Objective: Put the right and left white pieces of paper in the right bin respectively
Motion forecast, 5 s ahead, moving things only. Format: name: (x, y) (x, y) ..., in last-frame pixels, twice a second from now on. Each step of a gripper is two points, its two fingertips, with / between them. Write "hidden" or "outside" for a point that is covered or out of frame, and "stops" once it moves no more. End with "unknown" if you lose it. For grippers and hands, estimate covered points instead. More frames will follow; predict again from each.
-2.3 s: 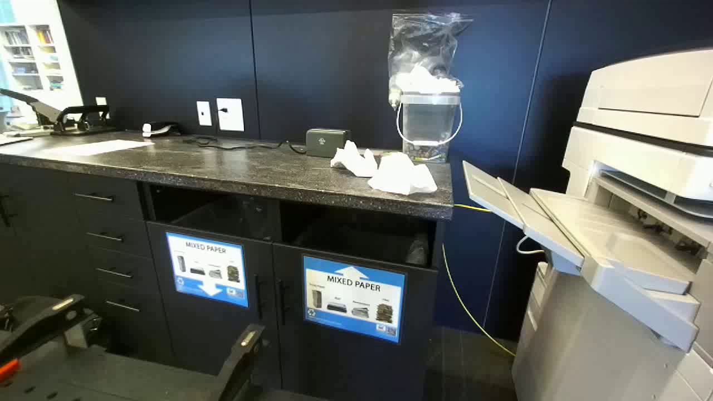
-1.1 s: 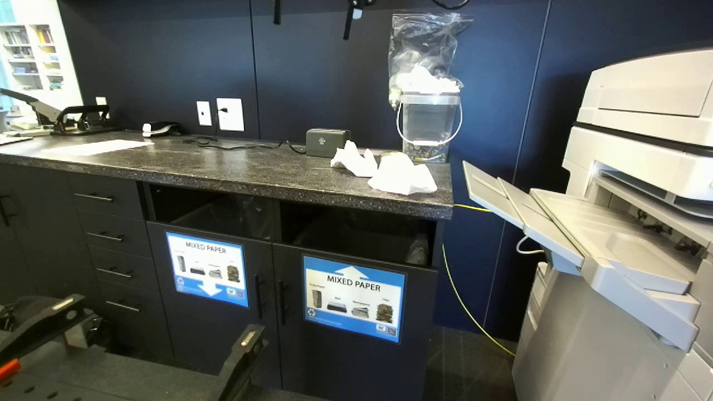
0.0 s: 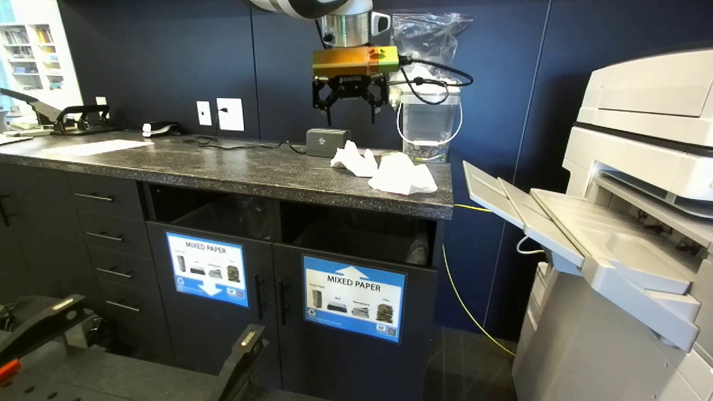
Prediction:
large crumpled white paper: (402, 176) (402, 176) (402, 176) (403, 176) (408, 179) (412, 179) (415, 179) (419, 178) (409, 185) (395, 196) (363, 227)
gripper: (372, 122)/(333, 125) (401, 142)/(366, 146) (415, 152)/(382, 156) (419, 161)/(386, 165) (423, 174)/(389, 176) (424, 180)/(394, 181) (416, 181)/(404, 181) (413, 183)/(407, 183) (408, 188)/(401, 188) (390, 201)/(383, 200) (357, 232)/(349, 231)

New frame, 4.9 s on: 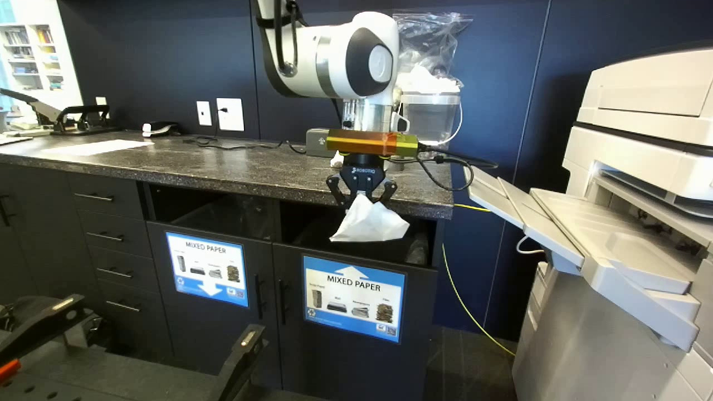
large crumpled white paper: (369, 222) (321, 249) (292, 257) (295, 267) (304, 280) (313, 287) (322, 266) (330, 254) (335, 254) (334, 254) (331, 241)
gripper: (363, 227)/(355, 227) (313, 256)/(305, 255) (284, 250)/(277, 250) (281, 263)/(273, 263) (296, 275)/(288, 276) (304, 283)/(297, 285) (313, 256)/(306, 257) (328, 237)/(322, 237) (336, 241)/(330, 240) (338, 241)/(333, 240) (336, 219)/(332, 218)

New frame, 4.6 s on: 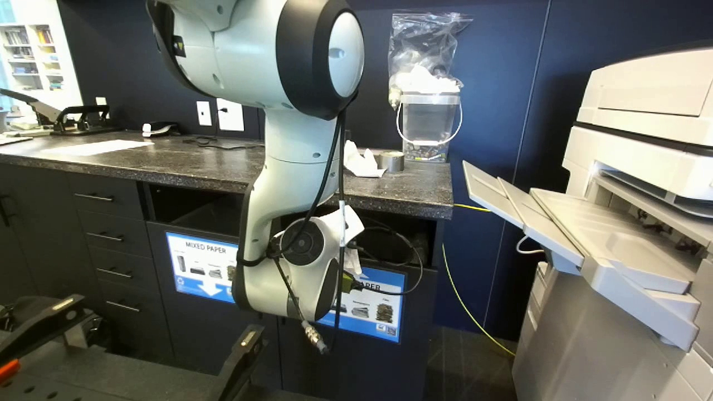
large crumpled white paper: (333, 254) (330, 238) (330, 237) (330, 237) (324, 237) (315, 236) (311, 236) hidden hidden hidden hidden
gripper: (338, 238)/(334, 237) (335, 217)/(331, 216) (334, 217)/(330, 216) (334, 220)/(330, 219) (328, 220)/(324, 219) (318, 217)/(314, 217) (326, 217)/(311, 215) (336, 220)/(308, 218) (345, 227)/(316, 227) (349, 228)/(320, 228) (352, 229)/(323, 231)

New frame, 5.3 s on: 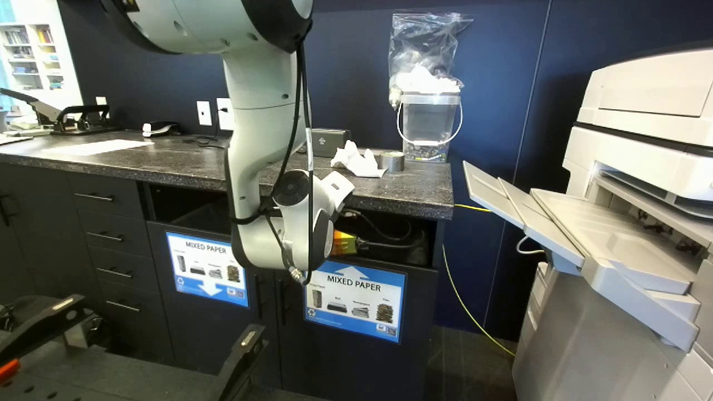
small crumpled white paper: (356, 162) (356, 162) (356, 162) (356, 162) (356, 162) (356, 162) (356, 162) (357, 162) (362, 162) (367, 163) (372, 166)
gripper: (353, 222)/(323, 224) (349, 231)/(317, 235) (331, 217)/(296, 224) (316, 172)/(279, 179) (326, 135)/(292, 142) (339, 128)/(310, 137) (349, 130)/(323, 142) (358, 140)/(335, 155) (362, 148)/(339, 164) (363, 156)/(348, 167) (359, 165)/(357, 167)

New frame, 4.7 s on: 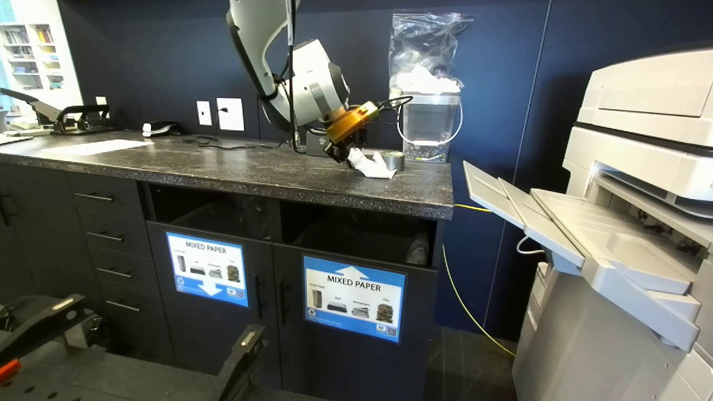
small crumpled white paper: (370, 164) (373, 167) (371, 172) (367, 178) (364, 180) (359, 188) (349, 197) (335, 212) (317, 226) (309, 246) (309, 263)
gripper: (362, 159)/(351, 166) (359, 168)/(358, 169) (356, 177)/(355, 178) (353, 183)/(352, 184) (351, 183)/(350, 183) (343, 188)/(342, 188) (334, 191)/(332, 191) (325, 202)/(323, 202) (305, 210)/(303, 210) (298, 223)/(295, 223) (291, 246)/(289, 246)

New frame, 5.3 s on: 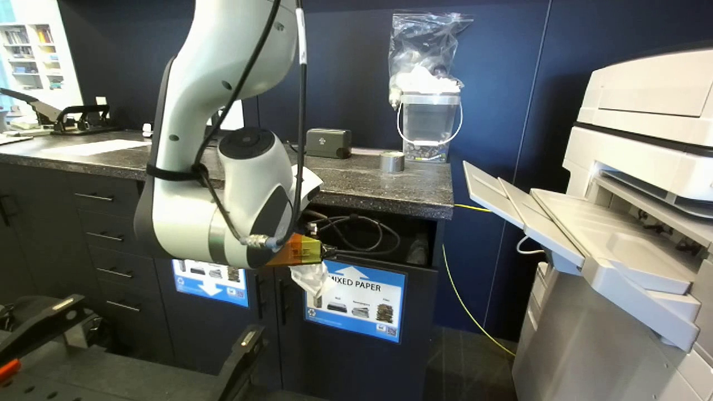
small crumpled white paper: (309, 270) (324, 258) (331, 250) (338, 241) (343, 234) (343, 234) hidden hidden hidden hidden hidden
gripper: (295, 248)/(293, 248) (311, 239)/(309, 239) (326, 232)/(324, 232) (331, 227)/(330, 227) (335, 214)/(333, 214) (334, 215)/(333, 215) (341, 219)/(325, 218) (346, 240)/(317, 238) (348, 241)/(319, 242) (350, 228)/(322, 232) (358, 237)/(329, 245)

